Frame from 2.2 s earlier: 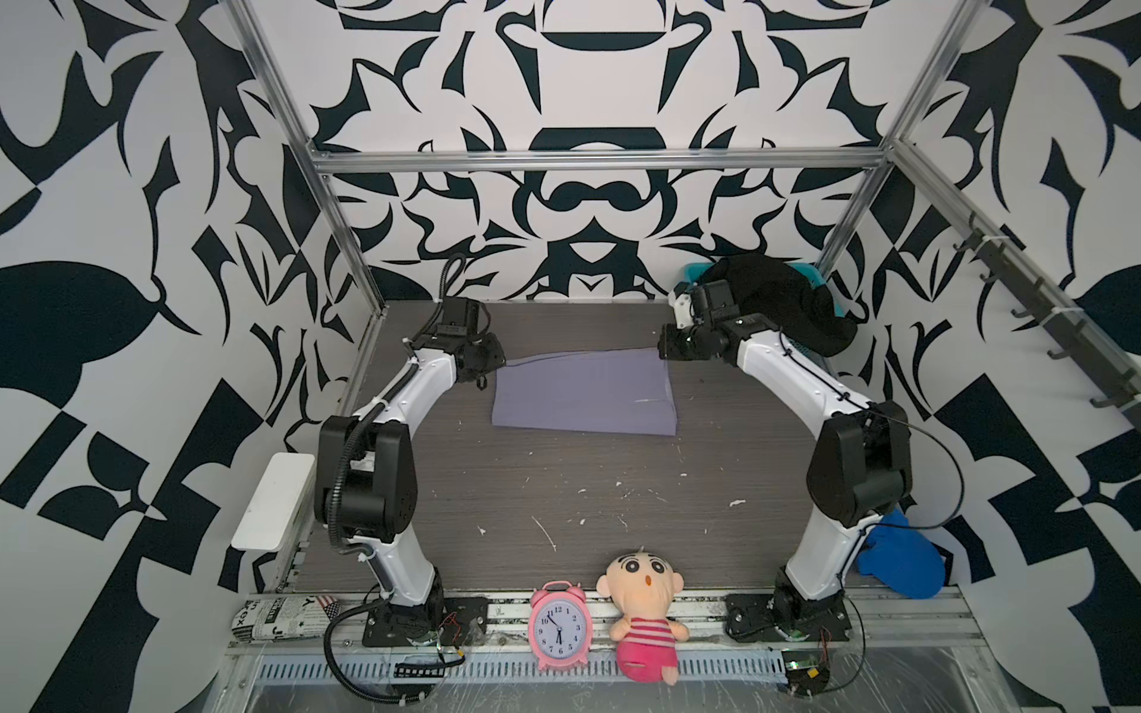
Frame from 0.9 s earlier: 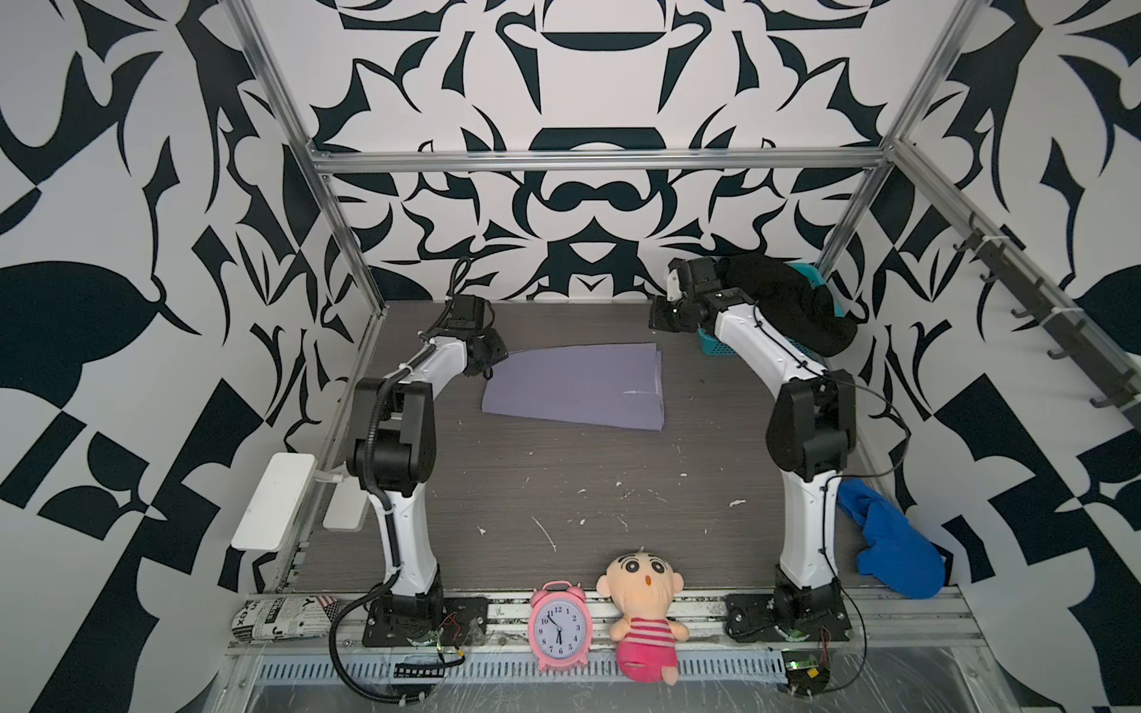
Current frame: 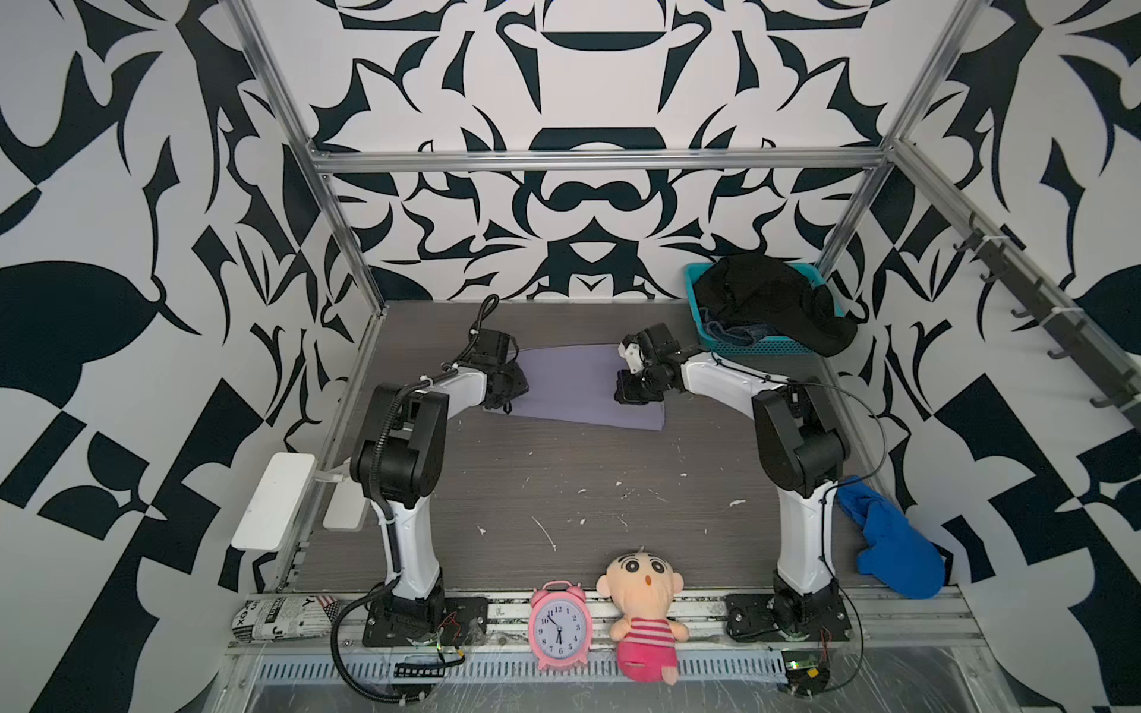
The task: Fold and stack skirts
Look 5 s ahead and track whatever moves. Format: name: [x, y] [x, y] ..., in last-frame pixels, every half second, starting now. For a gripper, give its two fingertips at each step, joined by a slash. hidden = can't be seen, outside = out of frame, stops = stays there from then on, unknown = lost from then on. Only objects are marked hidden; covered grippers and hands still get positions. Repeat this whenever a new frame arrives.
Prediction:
left gripper: [522, 394]/[528, 385] [533, 398]/[539, 389] [547, 403]/[553, 394] [546, 409]/[553, 400] [507, 408]/[514, 399] [472, 397]/[478, 387] [483, 397]/[489, 387] [493, 397]/[500, 387] [486, 405]/[491, 397] [485, 397]/[489, 391] [515, 380]/[519, 375]
right gripper: [620, 403]/[615, 396] [618, 416]/[613, 409] [613, 419]/[608, 412] [611, 421]/[606, 414] [616, 422]/[610, 415] [621, 423]/[616, 416] [622, 423]/[617, 416] [624, 424]/[619, 417] [602, 391]/[597, 384] [583, 391]/[577, 385] [578, 403]/[572, 397]

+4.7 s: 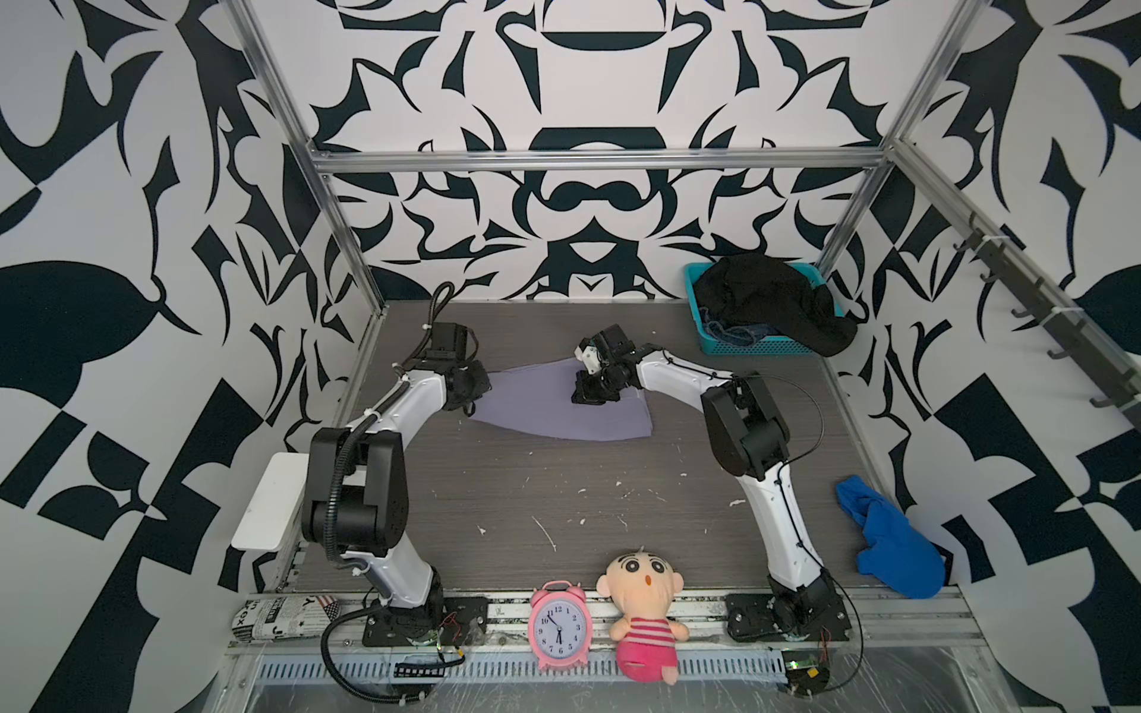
purple skirt: [565, 399] [574, 399] [567, 402] [564, 403] [563, 405] [565, 405] [570, 401] [580, 403] [578, 401] [582, 398] [590, 397]
left gripper: [487, 390]/[490, 385] [533, 373]/[538, 369] [507, 394]/[513, 388] [495, 399]/[500, 390] [487, 407]/[492, 397] [487, 418]/[492, 411] [503, 384]/[507, 379] [531, 371]/[536, 368] [531, 374]/[537, 370] [540, 370]/[545, 366] [562, 364]/[567, 360]
right gripper: [578, 403]/[572, 397] [578, 403]/[572, 397] [578, 403]/[572, 397] [578, 403]/[572, 397] [578, 403]/[572, 397] [578, 403]/[572, 397] [576, 406]/[571, 401] [579, 406]/[574, 401] [596, 401]/[590, 395] [632, 408]/[627, 401] [638, 409]/[633, 402]

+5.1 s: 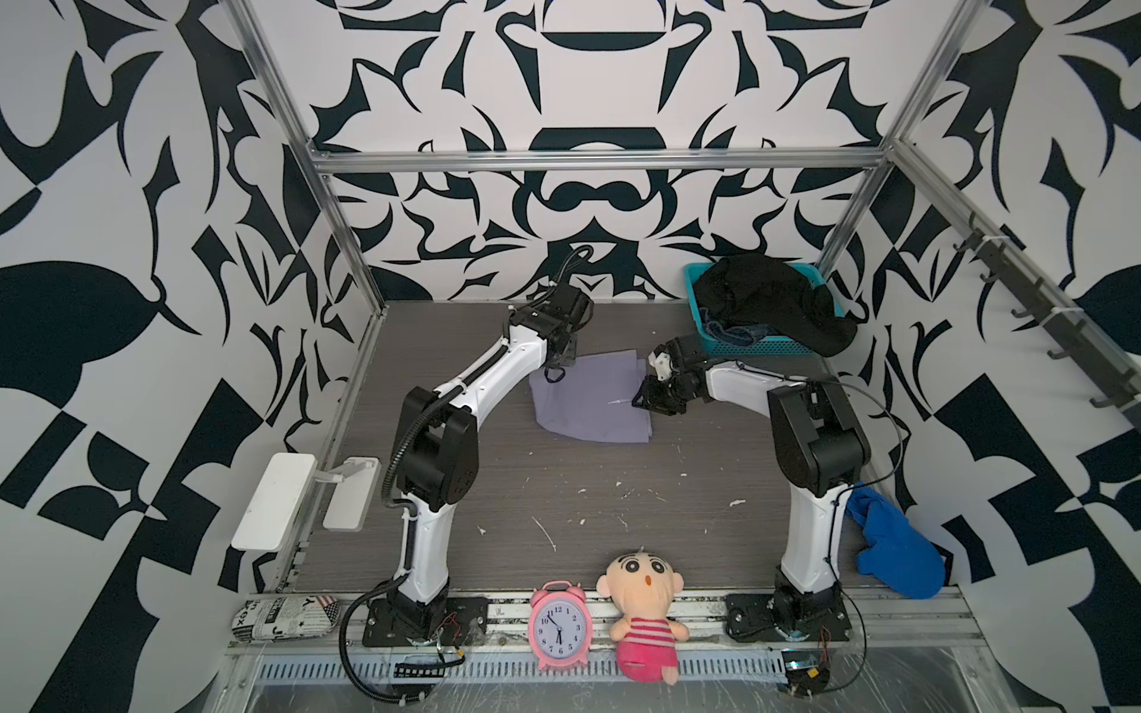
left gripper: [569, 362]/[574, 358] [594, 365]/[599, 362] [613, 365]/[618, 361] [626, 370]/[631, 366] [627, 374]/[633, 370] [648, 379]/[655, 375] [595, 352]/[607, 345] [602, 392]/[615, 387] [596, 418]/[608, 411] [590, 404]/[602, 398] [581, 411]/[594, 405]
right gripper: [636, 408]/[631, 401] [636, 408]/[631, 401] [636, 408]/[631, 401] [637, 409]/[632, 401] [640, 410]/[634, 403] [643, 410]/[638, 403] [647, 412]/[641, 404] [656, 396]/[651, 389] [633, 401]/[628, 393] [626, 398]/[620, 391] [628, 411]/[622, 403]

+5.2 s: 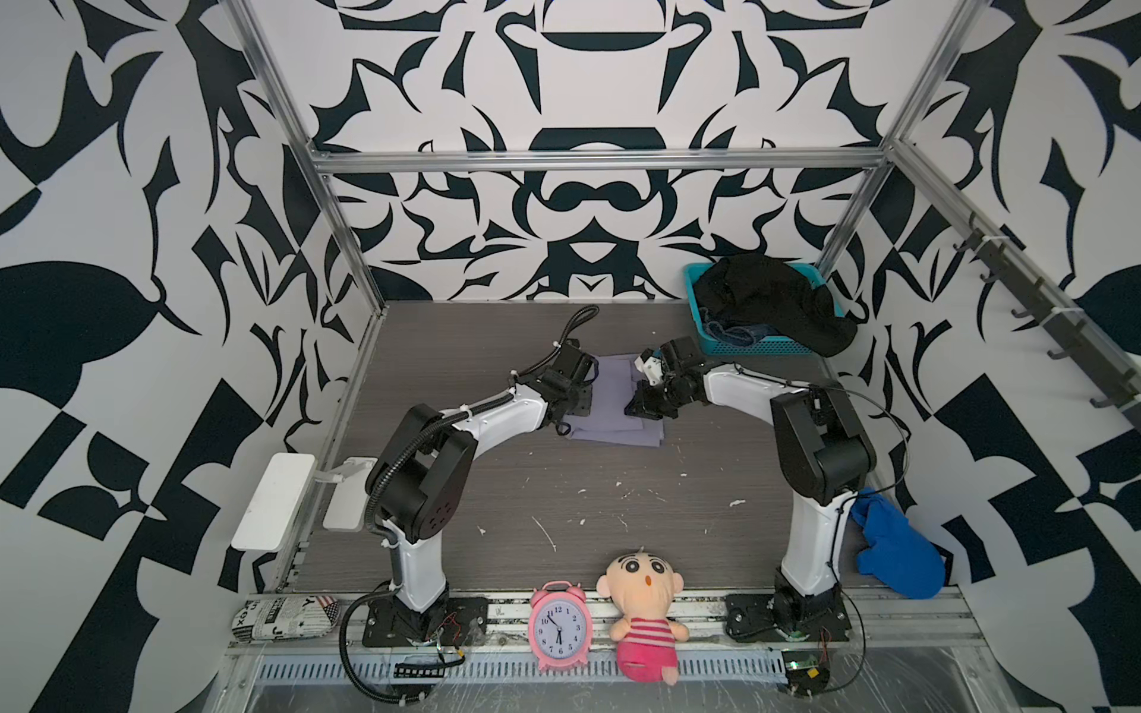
purple skirt: [613, 399] [613, 399] [612, 399] [611, 399] [610, 399] [608, 399] [606, 399] [603, 399] [600, 399] [620, 394] [640, 392]
left gripper: [578, 415]/[590, 410] [579, 407]/[592, 402] [579, 407]/[592, 402] [579, 412]/[591, 406] [578, 418]/[590, 412] [576, 424]/[589, 418] [574, 425]/[586, 419] [570, 422]/[581, 417] [561, 417]/[572, 412] [550, 414]/[560, 409] [575, 431]/[586, 416]
right gripper: [629, 417]/[624, 410] [638, 397]/[632, 389] [636, 396]/[630, 389] [629, 400]/[624, 393] [623, 395]/[618, 389] [617, 390]/[612, 385] [616, 391]/[611, 386] [616, 396]/[612, 390] [616, 393]/[613, 387] [622, 367]/[619, 362] [621, 354]/[618, 349]

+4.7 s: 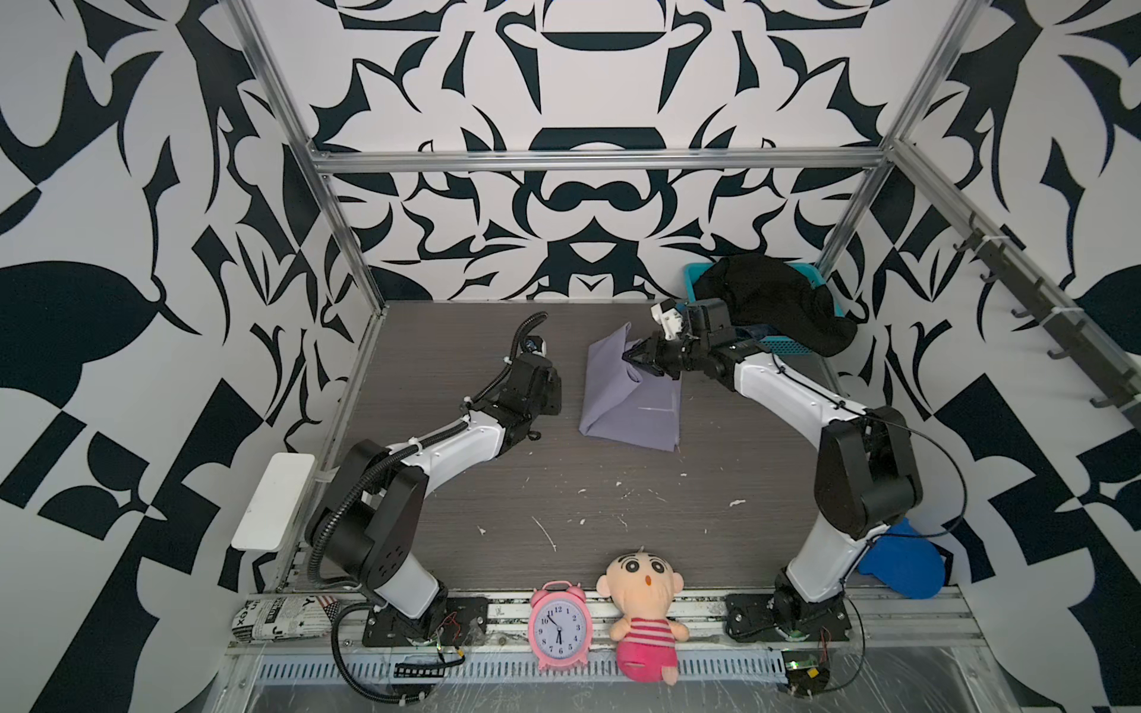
purple skirt: [631, 392] [645, 392] [650, 392] [643, 392] [629, 392] [615, 392] [607, 392] [610, 391] [608, 394] stops
left gripper: [549, 415]/[560, 410] [587, 438]/[599, 419] [605, 444]/[616, 418] [599, 441]/[610, 415] [590, 444]/[600, 417] [580, 447]/[590, 420] [573, 449]/[581, 423] stops
right gripper: [626, 360]/[622, 355] [619, 351]/[616, 346] [610, 348]/[607, 342] [599, 347]/[595, 342] [588, 346]/[584, 341] [576, 345]/[573, 339] [572, 344]/[569, 338] [584, 346]/[581, 340] [606, 371]/[603, 365] [629, 389]/[626, 383] [638, 403]/[635, 397]

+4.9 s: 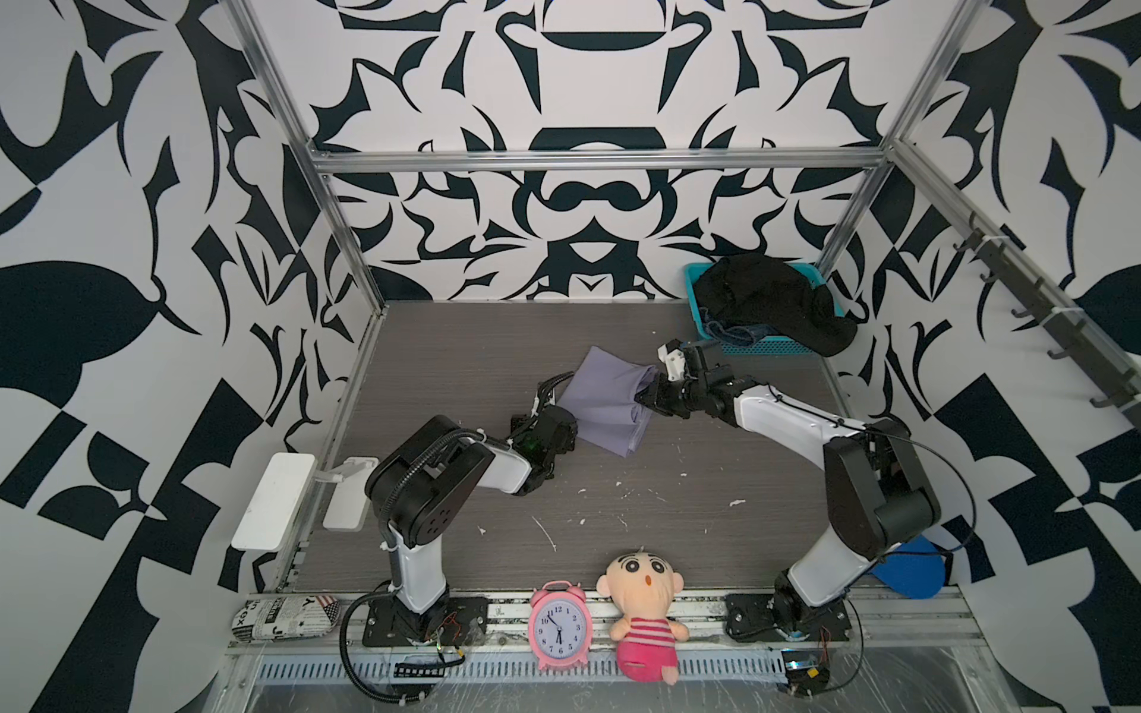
purple skirt: [604, 399] [604, 400] [604, 401] [606, 402] [605, 402] [603, 401] [603, 401] [603, 401] [603, 401] [608, 403] [579, 391]
left gripper: [570, 449]/[578, 424] [573, 442]/[583, 410] [576, 435]/[588, 396] [578, 389]/[588, 362] [571, 414]/[580, 392] [561, 434]/[570, 413] [550, 394]/[557, 369] [561, 370]/[562, 347] [583, 378]/[578, 359] [584, 386]/[580, 373] [549, 376]/[548, 367]
right gripper: [638, 401]/[635, 396] [639, 415]/[635, 408] [640, 430]/[635, 421] [649, 405]/[644, 394] [628, 418]/[623, 408] [614, 443]/[609, 435] [615, 442]/[609, 434] [622, 419]/[616, 409] [628, 405]/[623, 395] stops

